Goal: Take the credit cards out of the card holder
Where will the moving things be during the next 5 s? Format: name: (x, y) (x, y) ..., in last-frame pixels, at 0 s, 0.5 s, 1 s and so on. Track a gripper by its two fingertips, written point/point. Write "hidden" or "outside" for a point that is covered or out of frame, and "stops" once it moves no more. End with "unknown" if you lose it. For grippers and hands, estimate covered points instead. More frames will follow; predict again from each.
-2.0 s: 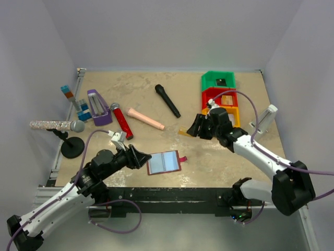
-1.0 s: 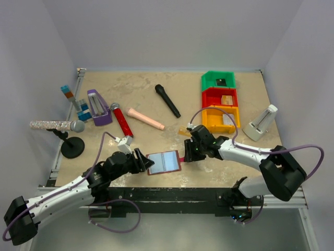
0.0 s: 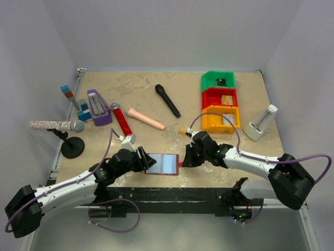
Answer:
robot's left gripper: (148, 162)/(155, 161) (148, 164)/(156, 163) (151, 163)/(158, 162) (158, 165)/(166, 164) (171, 163)/(177, 164) (149, 160)/(158, 159) (147, 165)/(156, 164) (149, 165)/(158, 165) (145, 162)/(154, 161) (149, 163)/(157, 162) (148, 164)/(157, 163)

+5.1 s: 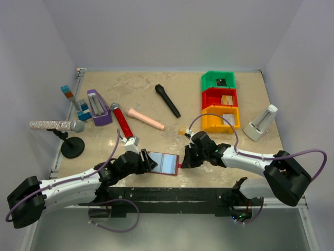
red card holder: (162, 163) (163, 163) (165, 162) (165, 162) (164, 162) (163, 163) (164, 163) (165, 163) (168, 164) (172, 163) (173, 163)
robot's left gripper: (148, 164)/(156, 163) (149, 165)/(157, 164) (156, 165)/(164, 165) (162, 165)/(169, 165) (170, 166)/(177, 167) (161, 157)/(169, 158) (147, 163)/(157, 163) (148, 165)/(158, 165) (154, 165)/(163, 166) (162, 164)/(170, 165) (164, 163)/(172, 165)

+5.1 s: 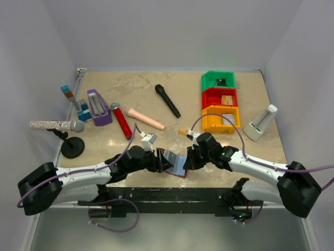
black credit card: (167, 159) (166, 160) (164, 162) (164, 162) (164, 162) stops
robot's left gripper: (165, 163)/(172, 165) (163, 162)/(170, 163) (153, 166)/(160, 166) (151, 161)/(158, 161) (153, 160)/(155, 160) (154, 161)/(154, 161) (155, 162)/(155, 162) stops
robot's right gripper: (184, 168)/(184, 168) (184, 168)/(184, 168) (187, 169)/(190, 168) (179, 159)/(184, 156) (168, 160)/(172, 160) (166, 163)/(171, 163) (165, 163)/(170, 163) (164, 161)/(168, 161) stops

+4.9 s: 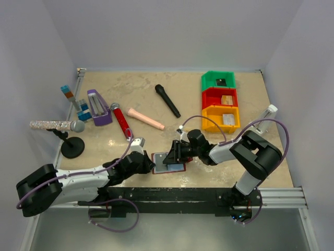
black credit card: (161, 162) (161, 162) (162, 162) (161, 162) (161, 162) (162, 161) (164, 161) (165, 161) (166, 161) stops

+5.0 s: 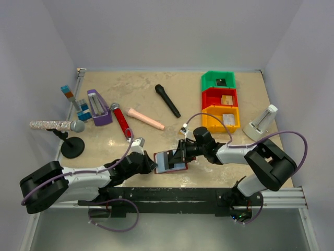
red card holder: (171, 161) (166, 163) stops
black credit card: (169, 160) (174, 157) (178, 160) (175, 178) (176, 181) (176, 181) (170, 170) (156, 147) (146, 141) (146, 137) (146, 136)
robot's left gripper: (156, 164)/(156, 164) (150, 165)/(150, 165) (143, 157)/(153, 158) (160, 158)/(164, 167) (166, 168)/(168, 176) (169, 174)/(169, 174) (168, 172)/(168, 172) (148, 144)/(148, 144) (140, 139)/(140, 139) (140, 134)/(140, 134) (140, 133)/(140, 133)
robot's right gripper: (169, 162)/(170, 162) (174, 160)/(174, 160) (180, 158)/(180, 158) (179, 181)/(179, 181) (178, 182)/(178, 182) (179, 182)/(179, 182) (179, 185)/(180, 176) (186, 170)/(195, 157) (184, 172)/(193, 161) (183, 172)/(191, 161) (182, 173)/(191, 162)

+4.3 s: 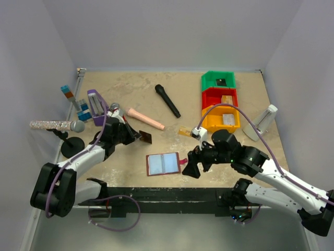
robot's left gripper: (140, 135)/(140, 135) (140, 133)/(140, 133) (140, 132)/(141, 132) (139, 132)/(141, 131) (136, 129)/(140, 128) (144, 142)/(148, 141) (141, 157)/(146, 156) (147, 162)/(152, 162) (149, 165)/(154, 164) (151, 164)/(156, 163) (156, 163)/(161, 162)
robot's right gripper: (183, 172)/(191, 161) (182, 172)/(191, 162) (182, 173)/(191, 162) (182, 173)/(191, 162) (182, 173)/(191, 162) (181, 159)/(195, 155) (182, 160)/(189, 159) (185, 160)/(185, 160) (184, 162)/(184, 162) stops

